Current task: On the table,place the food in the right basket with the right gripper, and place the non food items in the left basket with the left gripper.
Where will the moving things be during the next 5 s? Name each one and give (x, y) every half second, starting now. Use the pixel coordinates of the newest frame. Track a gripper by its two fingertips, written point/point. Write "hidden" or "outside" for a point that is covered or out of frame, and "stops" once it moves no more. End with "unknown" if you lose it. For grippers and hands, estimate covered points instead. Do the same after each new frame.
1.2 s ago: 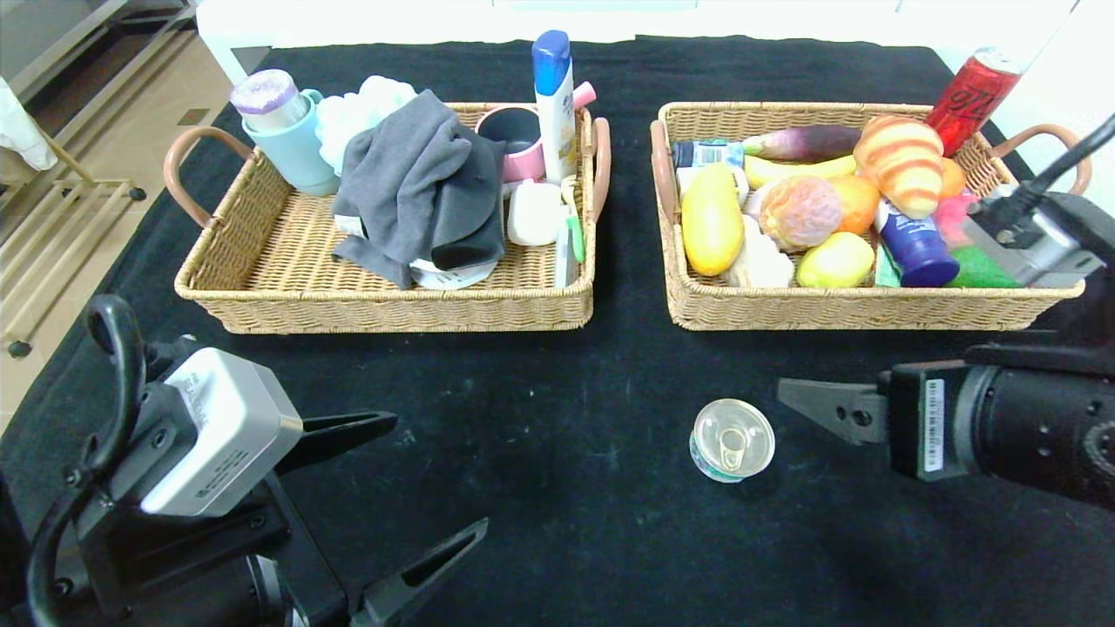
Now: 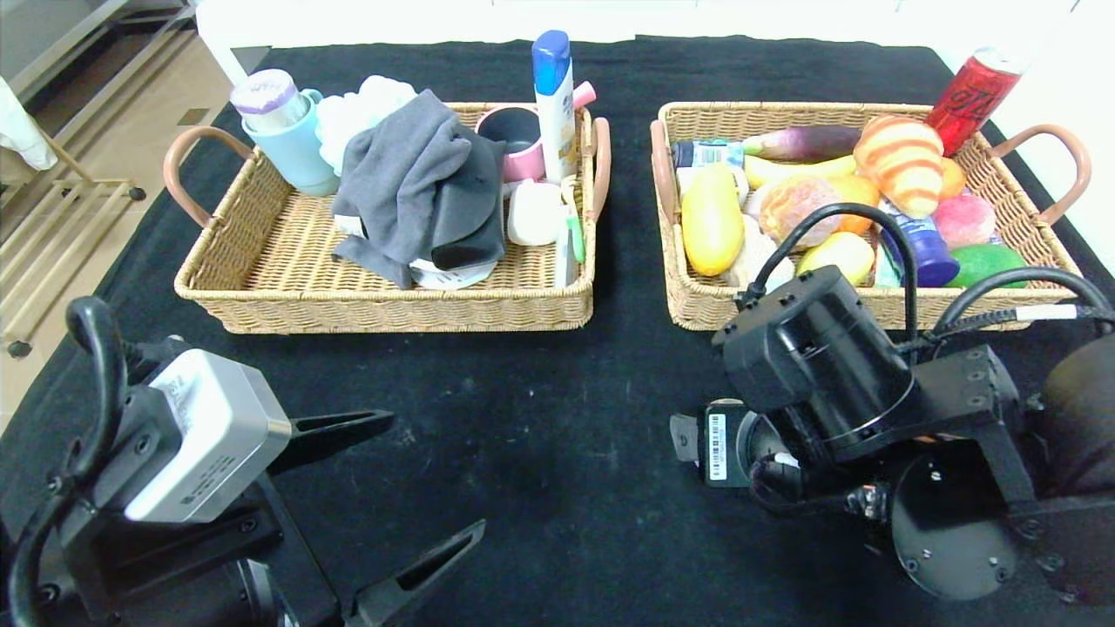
left gripper: (484, 521)/(394, 416) (486, 525)/(395, 419) (487, 530)/(396, 421) (489, 536)/(400, 426) (491, 542)/(404, 428) (491, 543)/(404, 428) (486, 540)/(398, 424) (478, 534)/(388, 417) (470, 528)/(378, 410) stops
right gripper: (672, 427)/(775, 409) (677, 431)/(776, 418) (682, 436)/(777, 428) (686, 441)/(774, 435) (688, 442)/(770, 437) (695, 429)/(777, 424) (743, 370)/(823, 365) (810, 290)/(886, 285) (876, 211)/(950, 206) (878, 196)/(952, 191) (859, 206)/(936, 199)

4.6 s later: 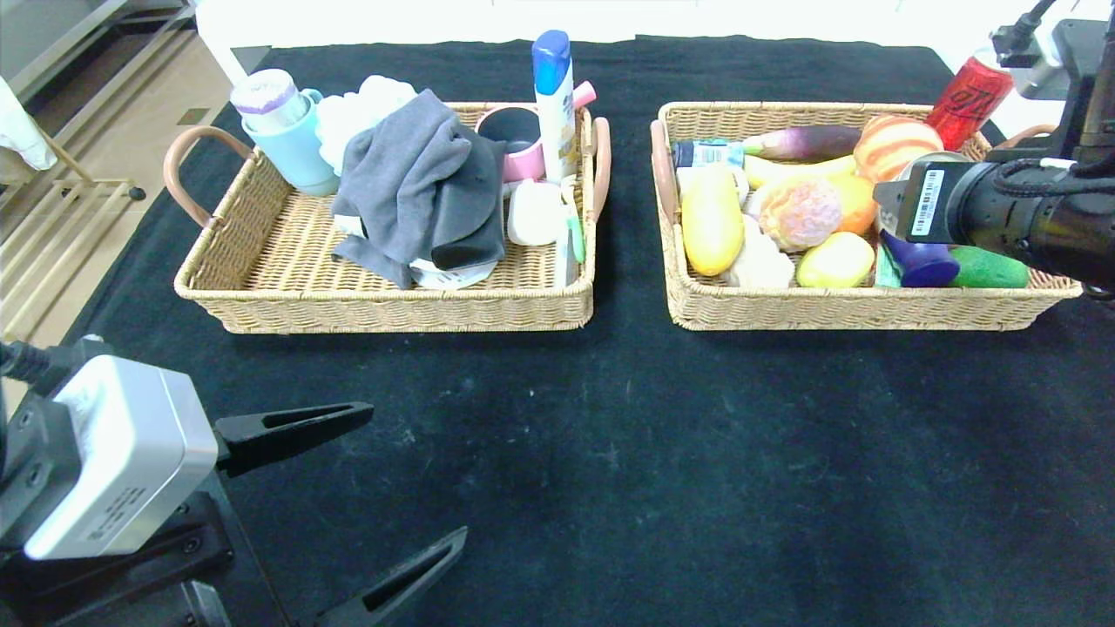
small tin can: (916, 193) (903, 205) (899, 221) (895, 237) (893, 249) stops
left gripper: (467, 528)/(373, 408) (465, 526)/(371, 406) (462, 519)/(366, 400) (458, 511)/(361, 394) (440, 483)/(339, 379) (354, 435)/(237, 363) (263, 451)/(134, 383) outside outside outside outside
right gripper: (875, 195)/(950, 190) (855, 208)/(933, 201) (854, 216)/(934, 211) (855, 224)/(936, 221) (873, 250)/(967, 241) (916, 300)/(1040, 272) outside outside outside outside outside

